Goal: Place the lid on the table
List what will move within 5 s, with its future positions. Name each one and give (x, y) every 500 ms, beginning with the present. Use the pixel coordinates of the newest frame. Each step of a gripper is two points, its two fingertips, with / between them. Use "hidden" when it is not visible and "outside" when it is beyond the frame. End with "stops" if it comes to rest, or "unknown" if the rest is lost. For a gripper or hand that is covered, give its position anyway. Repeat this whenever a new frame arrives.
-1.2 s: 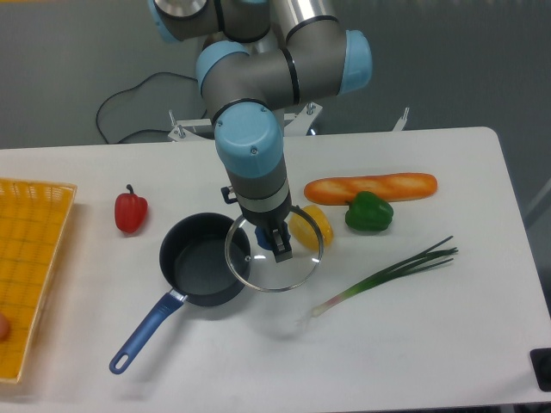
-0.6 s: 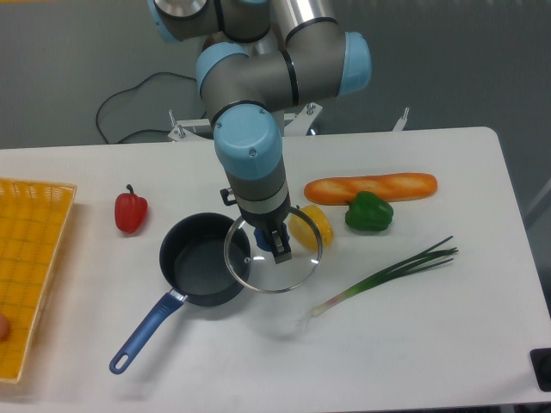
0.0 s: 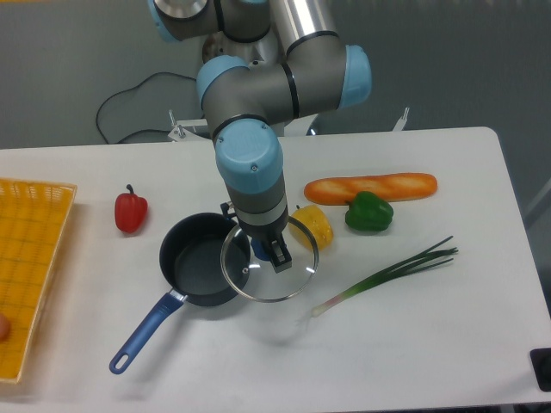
glass lid with blue knob: (269, 258) (272, 268) (275, 286) (279, 304) (280, 320) (271, 327) (261, 330) (256, 334) (255, 338) (254, 343) (253, 345)
gripper: (275, 260)/(265, 238) (280, 270)/(269, 249) (296, 283)/(281, 263) (298, 302)/(280, 284) (292, 317)/(273, 301) (284, 324)/(264, 306) (271, 328)/(252, 310) (265, 330)/(247, 312) (266, 338)/(247, 319) (267, 343)/(246, 323) (267, 344)/(245, 322)

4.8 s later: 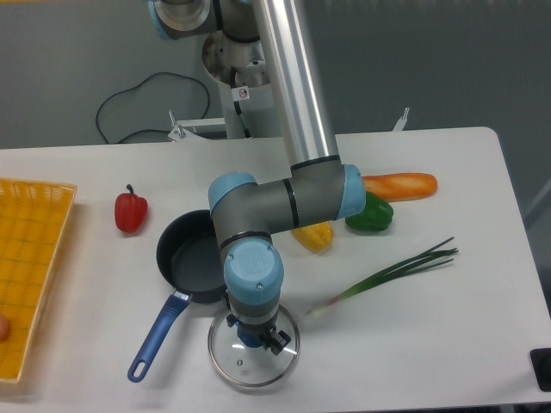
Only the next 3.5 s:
gripper: (267, 343)/(246, 322) (267, 344)/(244, 322) (265, 345)/(241, 321) (267, 346)/(240, 319) (273, 358)/(239, 325) (278, 364)/(244, 330) (289, 350)/(257, 315) (286, 331)/(256, 296)

